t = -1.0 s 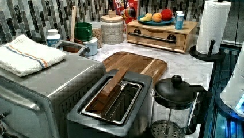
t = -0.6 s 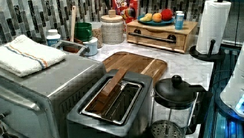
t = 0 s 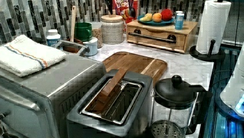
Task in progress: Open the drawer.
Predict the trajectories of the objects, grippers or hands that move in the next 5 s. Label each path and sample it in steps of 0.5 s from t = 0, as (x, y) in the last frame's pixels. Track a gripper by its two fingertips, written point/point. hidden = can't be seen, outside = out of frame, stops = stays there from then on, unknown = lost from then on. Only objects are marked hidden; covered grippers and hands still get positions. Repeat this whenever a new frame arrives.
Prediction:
black robot gripper: (111, 14)/(126, 8) (122, 21)/(137, 15) (137, 25)/(147, 19) (143, 22)/(152, 15) (143, 25)/(151, 18) (141, 28)/(148, 21) (141, 34)/(148, 26) (146, 43)/(152, 34) (145, 45)/(151, 37) stops

